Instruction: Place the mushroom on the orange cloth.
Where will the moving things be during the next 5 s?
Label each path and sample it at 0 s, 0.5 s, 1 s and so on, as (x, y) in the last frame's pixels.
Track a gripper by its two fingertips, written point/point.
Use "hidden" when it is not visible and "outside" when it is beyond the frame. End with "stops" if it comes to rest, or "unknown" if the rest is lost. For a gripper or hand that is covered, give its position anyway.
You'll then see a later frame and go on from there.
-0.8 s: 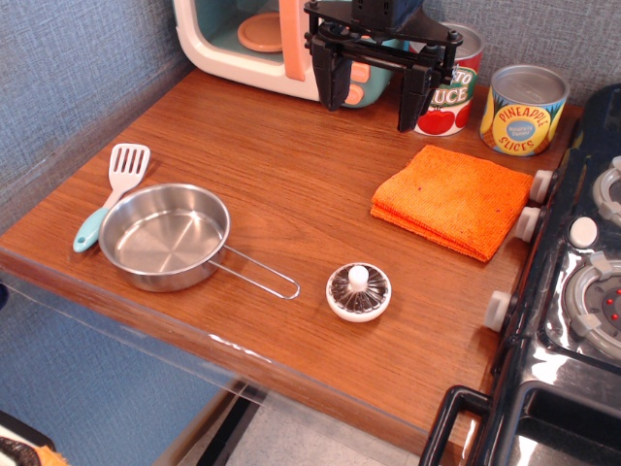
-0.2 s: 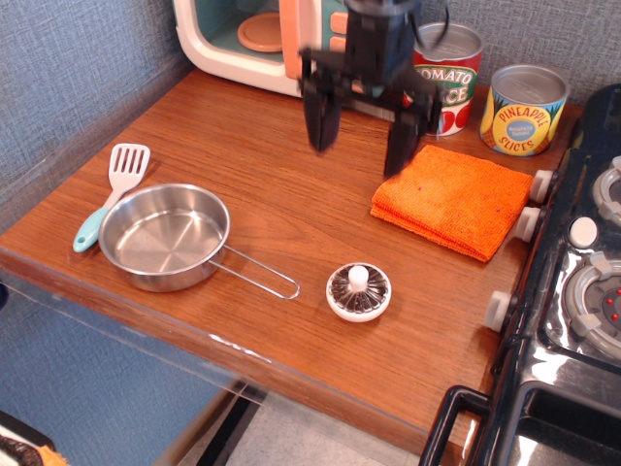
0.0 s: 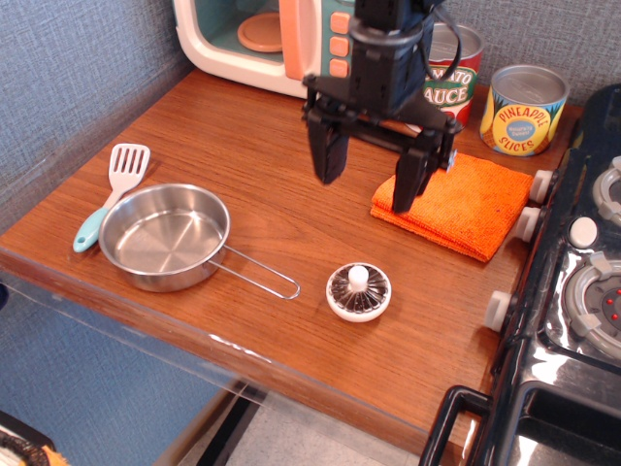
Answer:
white toy mushroom: (358, 292) (358, 292) (358, 292) (363, 291) (370, 282) (377, 274) (378, 273) stops
black robot gripper: (327, 182)/(401, 211) (314, 233)/(388, 265) (314, 273)/(388, 308) (321, 300)/(395, 333) (334, 317)/(381, 337) (343, 319)/(374, 329) (339, 279)/(414, 303) (335, 241)/(410, 259) (338, 250)/(414, 271) (339, 268)/(416, 291) (343, 274)/(418, 297)

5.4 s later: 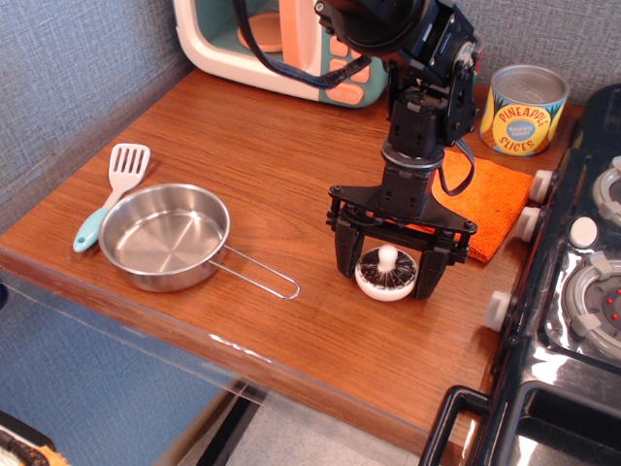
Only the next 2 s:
white toy mushroom: (386, 273) (407, 236) (444, 176) (464, 167) (467, 188)
black robot gripper: (346, 276)/(421, 298) (370, 239)/(444, 258) (408, 181)/(482, 196) (426, 162)/(500, 177) (429, 164)/(503, 181)

